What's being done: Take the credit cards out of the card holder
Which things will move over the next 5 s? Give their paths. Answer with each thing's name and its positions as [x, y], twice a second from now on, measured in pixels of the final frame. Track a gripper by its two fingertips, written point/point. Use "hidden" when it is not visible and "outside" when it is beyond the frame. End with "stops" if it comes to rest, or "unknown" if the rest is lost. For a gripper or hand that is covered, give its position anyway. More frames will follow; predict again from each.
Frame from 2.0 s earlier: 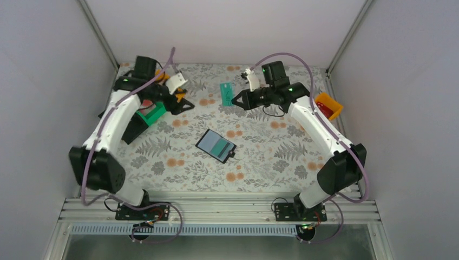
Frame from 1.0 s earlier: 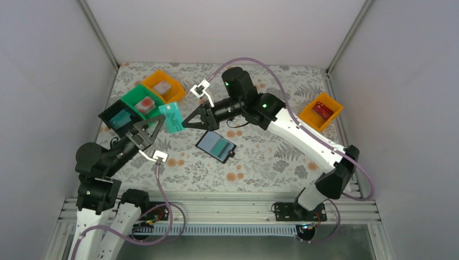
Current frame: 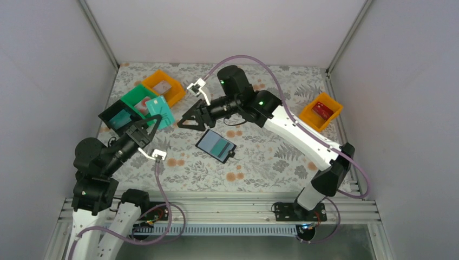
teal credit card: [161, 112] hidden [122, 119] stops
robot's left gripper: [160, 115]/[160, 115] [132, 90]/[132, 90] [111, 107]/[111, 107] [118, 105]/[118, 105] [118, 112]/[118, 112] [118, 111]/[118, 111] [119, 113]/[119, 113] [114, 110]/[123, 117] [116, 104]/[131, 115] [146, 86]/[159, 100] [185, 131]/[194, 142]
robot's right gripper: [179, 124]/[183, 117] [224, 98]/[242, 93] [238, 99]/[255, 96] [247, 99]/[263, 98] [250, 98]/[265, 96] [251, 98]/[265, 97] [251, 98]/[264, 97] [250, 98]/[264, 97] [250, 98]/[264, 97] [240, 116]/[251, 117] [220, 146]/[229, 148]

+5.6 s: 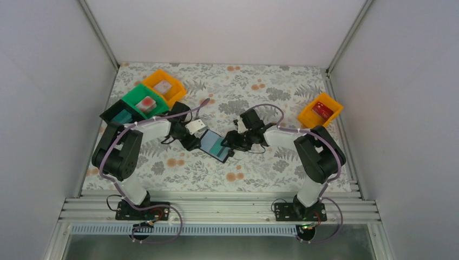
black card holder with blue sleeves: [216, 146] [217, 147] [217, 149] [217, 149] [217, 149] [217, 149] [217, 149] [216, 149] [212, 152] [211, 147] [202, 110]
teal card with black stripe: [221, 148] [221, 149] [222, 150] [222, 150] [222, 149] [222, 149] [222, 149] [221, 150] [217, 152] [216, 147] [209, 110]
robot's left gripper: [194, 136]/[201, 146] [202, 140]/[207, 149] [201, 142]/[206, 150] [197, 142]/[202, 148] [201, 143]/[206, 150] [213, 144]/[217, 152] [212, 138]/[217, 147] [198, 137]/[206, 143] [206, 146]/[210, 148] [207, 143]/[208, 144] [198, 107]/[198, 107]
robot's right gripper: [221, 145]/[230, 147] [213, 139]/[221, 142] [205, 138]/[213, 141] [203, 139]/[210, 141] [219, 137]/[229, 140] [223, 142]/[231, 145] [227, 143]/[235, 146] [226, 144]/[235, 146] [218, 141]/[225, 144] [221, 136]/[232, 139] [219, 117]/[229, 107]

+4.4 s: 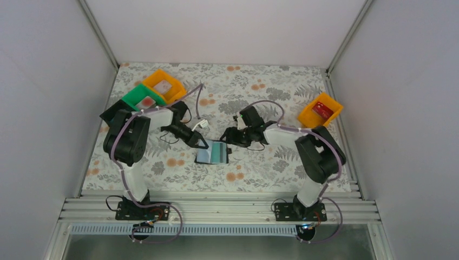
black card holder with blue sleeves: [212, 152] [203, 115] [200, 112] [201, 109] [208, 98] [202, 101] [199, 102] [199, 102] [198, 99] [197, 92] [198, 96]
teal card with black stripe: [217, 152] [210, 115] [208, 113] [207, 110] [213, 99] [208, 102] [204, 103] [204, 103] [204, 102] stops
robot's left gripper: [208, 147]/[208, 147] [200, 108]/[200, 109] [192, 109]/[192, 110] [190, 106]/[191, 109] [176, 83]/[185, 98] [196, 102]/[198, 109] [197, 103]/[199, 109] [197, 104]/[199, 109] [197, 103]/[197, 108] [197, 94]/[197, 103] [198, 94]/[199, 103]
robot's right gripper: [220, 139]/[231, 142] [219, 117]/[230, 109] [212, 117]/[216, 100] [214, 114]/[214, 112] [222, 101]/[223, 101] [212, 105]/[214, 104] stops

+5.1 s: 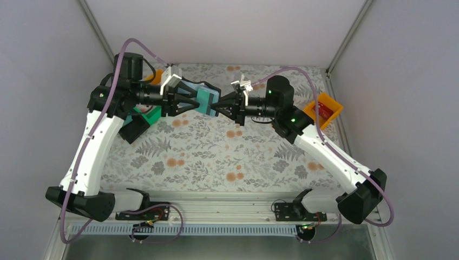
black card holder with blue sleeves: [199, 97] [201, 102] [207, 118] [216, 133] [222, 127] [217, 131] [215, 133] [214, 131] [215, 119] [215, 97] [210, 95]
robot's left gripper: [198, 94]/[199, 103] [201, 102]/[201, 102] [197, 103]/[197, 103] [197, 108]/[197, 108] [197, 107]/[198, 123] [211, 113]/[207, 135] [209, 125]/[209, 126] [208, 123]/[208, 124] [197, 92]/[198, 109] [182, 73]/[186, 102] [201, 83]/[196, 115]
robot's right gripper: [210, 107]/[210, 105] [211, 111]/[212, 109] [212, 116]/[213, 112] [213, 109]/[213, 109] [214, 111]/[214, 111] [208, 115]/[208, 114] [208, 118]/[209, 113] [210, 126]/[214, 114] [215, 114]/[215, 113] [228, 85]/[228, 84] [215, 83]/[214, 81]

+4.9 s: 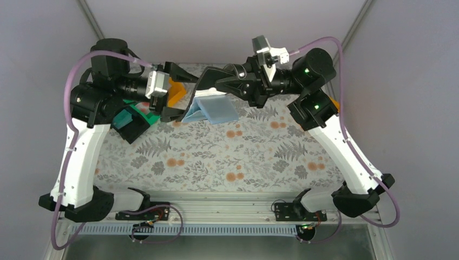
black card holder with blue sleeves: [211, 96] [204, 88] [204, 84] [203, 86] [196, 85] [194, 86] [195, 93] [195, 100] [198, 101] stops
teal card with black stripe: hidden hidden [188, 101] [191, 97] [189, 94] [189, 96] [190, 104] [191, 110] stops
robot's left gripper: [201, 82]/[196, 113] [200, 95]/[194, 131] [200, 96]/[198, 114] [198, 100]/[198, 100] [188, 98]/[189, 98] [189, 100]/[189, 101] [188, 108]/[189, 109] stops
robot's right gripper: [216, 83]/[216, 81] [212, 73]/[212, 72] [210, 70]/[210, 69] [206, 77]/[208, 71] [212, 95]/[225, 74] [201, 96]/[212, 75] [206, 96]/[217, 73] [201, 106]/[207, 83] [201, 106]/[202, 103] [200, 104]/[200, 103] [204, 102]/[204, 101]

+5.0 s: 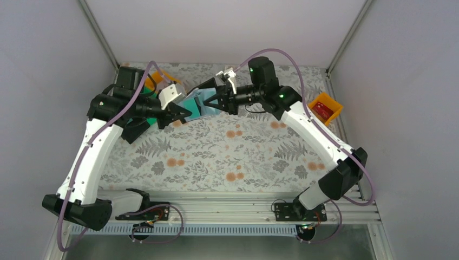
black card holder with blue sleeves: [199, 101] [206, 119] [209, 132] [209, 132] stops
teal card with black stripe: [191, 108] [201, 120] [202, 130] [202, 131] [202, 131] [203, 133] [205, 135] [204, 134] [196, 118] [189, 91] [188, 95]
robot's left gripper: [191, 111]/[191, 112] [201, 124]/[201, 125] [195, 127]/[200, 129] [194, 119]/[198, 121] [197, 127]/[202, 129] [199, 131]/[203, 132] [206, 130]/[209, 131] [209, 131]/[209, 131] [201, 110]/[201, 110] [194, 84]/[194, 84] [189, 85]/[189, 85]
robot's right gripper: [204, 103]/[204, 102] [211, 119]/[212, 119] [212, 131]/[213, 131] [212, 132]/[213, 132] [212, 132]/[213, 132] [212, 132]/[213, 132] [212, 132]/[213, 132] [212, 132]/[213, 132] [212, 132]/[216, 133] [223, 106]/[236, 107] [201, 102]/[204, 84]

